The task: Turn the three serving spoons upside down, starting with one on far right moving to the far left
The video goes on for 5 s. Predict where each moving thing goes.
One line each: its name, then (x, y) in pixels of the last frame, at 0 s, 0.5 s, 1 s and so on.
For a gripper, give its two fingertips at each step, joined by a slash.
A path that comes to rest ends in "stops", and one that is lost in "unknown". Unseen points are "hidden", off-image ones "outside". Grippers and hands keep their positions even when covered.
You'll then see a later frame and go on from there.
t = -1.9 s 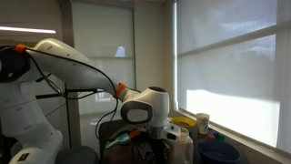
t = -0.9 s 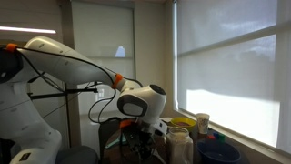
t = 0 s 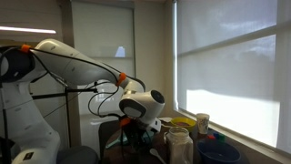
large teal measuring spoon: (144, 140) (144, 140) (144, 141) (144, 142) (145, 143) (145, 143) (146, 144) (145, 146) (143, 148) (141, 150) (140, 150)
gripper: (134, 146)/(129, 135) (132, 143)/(130, 139) (131, 142)/(131, 141) (131, 150)/(130, 149) (131, 152)/(130, 152) (134, 154)/(133, 154) (139, 155)/(137, 155) (140, 156)/(137, 157) (143, 149)/(133, 154) (139, 145)/(127, 146) (131, 147)/(119, 141)

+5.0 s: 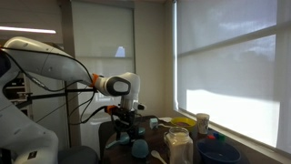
gripper: (131, 147)/(119, 141) (130, 147)/(118, 140) (124, 150)/(113, 139) (117, 149)/(108, 136) (113, 149)/(105, 136) (115, 149)/(108, 136) (116, 146)/(111, 137) (115, 143)/(114, 141) (116, 143)/(115, 141) (122, 146)/(117, 138) (123, 147)/(116, 135)

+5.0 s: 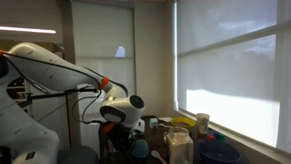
gripper: (123, 147)/(116, 135) (116, 149)/(108, 136) (117, 150)/(109, 137) (121, 146)/(112, 135) (124, 144)/(114, 133) (126, 144)/(117, 132) (124, 145)/(116, 133) (118, 146)/(111, 133) (115, 145)/(108, 133) (113, 146)/(108, 136) (112, 144)/(111, 141)

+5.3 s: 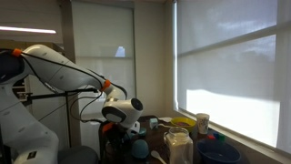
medium teal measuring spoon: (121, 140) (121, 140) (121, 141) (121, 142) (122, 142) (123, 143) (125, 144) (126, 145) stops
gripper: (113, 142)/(112, 141) (113, 143)/(113, 142) (111, 148)/(110, 147) (111, 149)/(110, 148) (113, 150)/(112, 149) (115, 151)/(114, 151) (118, 150)/(117, 150) (119, 151)/(118, 151) (121, 149)/(116, 152) (124, 145)/(112, 151) (123, 145)/(110, 148)

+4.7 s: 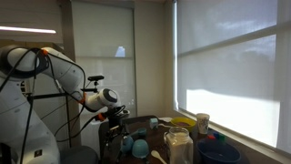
gripper: (124, 144)/(111, 150) (122, 145)/(108, 148) (121, 145)/(108, 147) (126, 137)/(114, 137) (128, 133)/(116, 133) (131, 129)/(120, 127) (133, 131)/(123, 125) (132, 135)/(124, 127) (134, 136)/(128, 130) (133, 136)/(130, 133) (132, 135)/(131, 134)

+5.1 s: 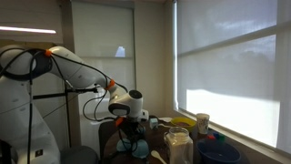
gripper: (132, 135)/(131, 133) (133, 135)/(132, 134) (135, 137)/(134, 137) (136, 137)/(135, 137) (136, 136)/(135, 136) (137, 138)/(136, 139) (138, 138)/(136, 139) (142, 134)/(134, 138) (145, 122)/(134, 125) (143, 110)/(133, 109) (139, 109)/(131, 106)

